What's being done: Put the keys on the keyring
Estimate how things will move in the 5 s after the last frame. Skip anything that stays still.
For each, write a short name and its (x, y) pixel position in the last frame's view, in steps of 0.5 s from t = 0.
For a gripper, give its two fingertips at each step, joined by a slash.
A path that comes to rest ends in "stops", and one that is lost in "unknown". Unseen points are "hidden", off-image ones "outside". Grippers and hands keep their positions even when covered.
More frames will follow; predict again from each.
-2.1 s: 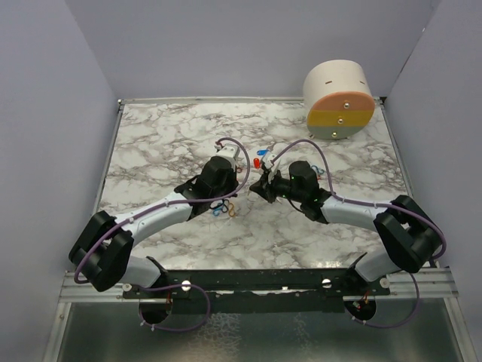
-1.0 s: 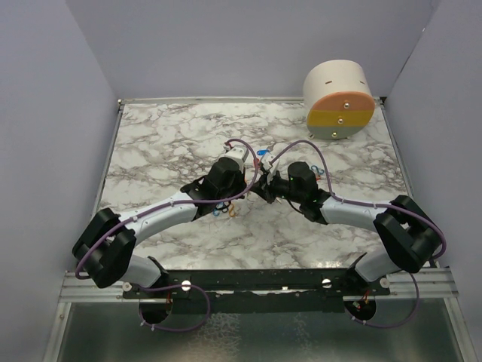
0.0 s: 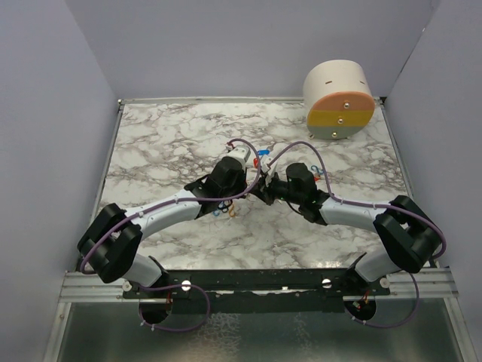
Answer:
key with yellow tag: (249, 185) hidden hidden hidden (297, 161) hidden hidden hidden hidden hidden hidden
orange carabiner keyring: (247, 195) (247, 198) (262, 185) (287, 161) (299, 163) hidden hidden hidden hidden hidden hidden
robot's left gripper: (245, 185)/(246, 185) (241, 180)/(249, 182) (224, 170)/(249, 173) (210, 179)/(237, 181) (216, 181)/(241, 184) (216, 184)/(241, 187) stops
robot's right gripper: (248, 190)/(248, 190) (247, 191)/(247, 190) (248, 188)/(249, 187) (284, 160)/(284, 160) (299, 157)/(307, 157) (277, 164)/(288, 162) (266, 153)/(276, 152) (262, 150)/(271, 151) (264, 151)/(272, 152) (268, 149)/(274, 150) (271, 149)/(272, 149)

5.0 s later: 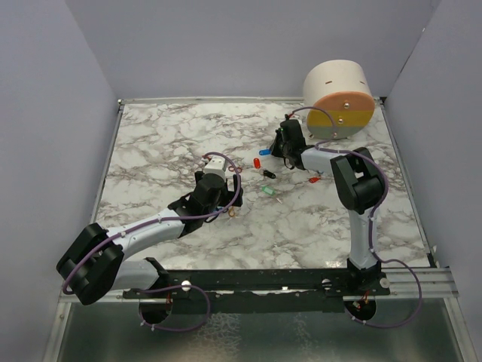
key with blue tag: (267, 151) (268, 157) (270, 163) (271, 174) (271, 176) (269, 181) (267, 186) (267, 187) (267, 188) (263, 193) (259, 196)
robot's left gripper: (217, 187)/(242, 190) (217, 187)/(242, 191) (215, 198)/(235, 201) (207, 207)/(227, 209) (205, 209)/(225, 211) (206, 210)/(222, 212) (207, 207)/(218, 208) (208, 207)/(217, 208) (213, 205)/(218, 206) (217, 206)/(217, 206) (226, 192)/(226, 192)
robot's right gripper: (271, 149)/(272, 149) (278, 152)/(279, 152) (276, 159)/(277, 159) (276, 166)/(276, 166) (275, 169)/(275, 168) (271, 173)/(271, 173) (267, 181)/(268, 180) (266, 182)/(267, 181) (266, 182)/(267, 181) (264, 185)/(264, 184) (256, 190)/(256, 189)

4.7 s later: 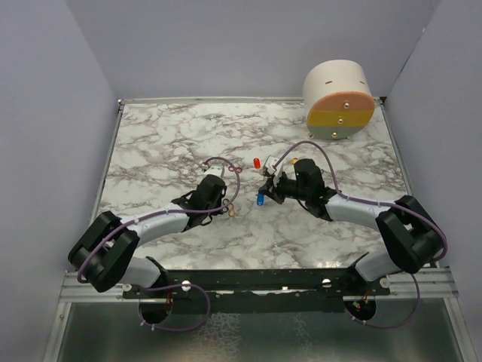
robot's left gripper: (218, 203)/(218, 203) (231, 190)/(231, 190) (244, 191)/(245, 191) (248, 190)/(248, 190) stops

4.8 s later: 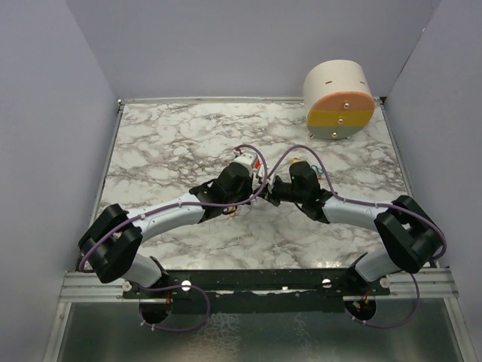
robot's left gripper: (251, 191)/(252, 191) (251, 189)/(251, 189) (250, 188)/(250, 188) (249, 188)/(249, 188) (250, 190)/(251, 190) (251, 191)/(251, 191) (251, 191)/(251, 191) (250, 188)/(251, 189) (250, 185)/(250, 185) (250, 180)/(250, 180) (230, 166)/(250, 167)

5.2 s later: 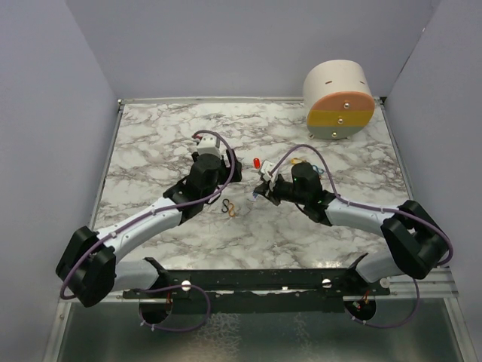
key with blue tag: (257, 195) (279, 169) (295, 172) (305, 178) hidden hidden hidden hidden hidden hidden hidden
blue carabiner keyring: (255, 196) (279, 172) hidden hidden hidden hidden hidden hidden hidden hidden hidden
robot's right gripper: (254, 190)/(254, 189) (282, 162)/(283, 161) (303, 156)/(304, 156) (292, 161)/(309, 159) (272, 183)/(285, 177) (269, 190)/(279, 185) (268, 193)/(276, 188) (269, 195)/(275, 191) (265, 195)/(272, 191) stops

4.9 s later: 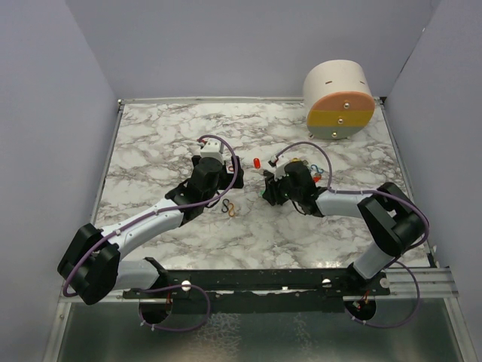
robot's right gripper: (263, 195)/(270, 191) (268, 195)/(272, 193) (271, 191)/(272, 190) (272, 184)/(273, 184) (271, 185)/(272, 184) (268, 186)/(273, 184) (263, 195)/(270, 191) (259, 196)/(266, 191) (260, 194)/(266, 189) (261, 191)/(265, 188) (264, 185)/(265, 185)

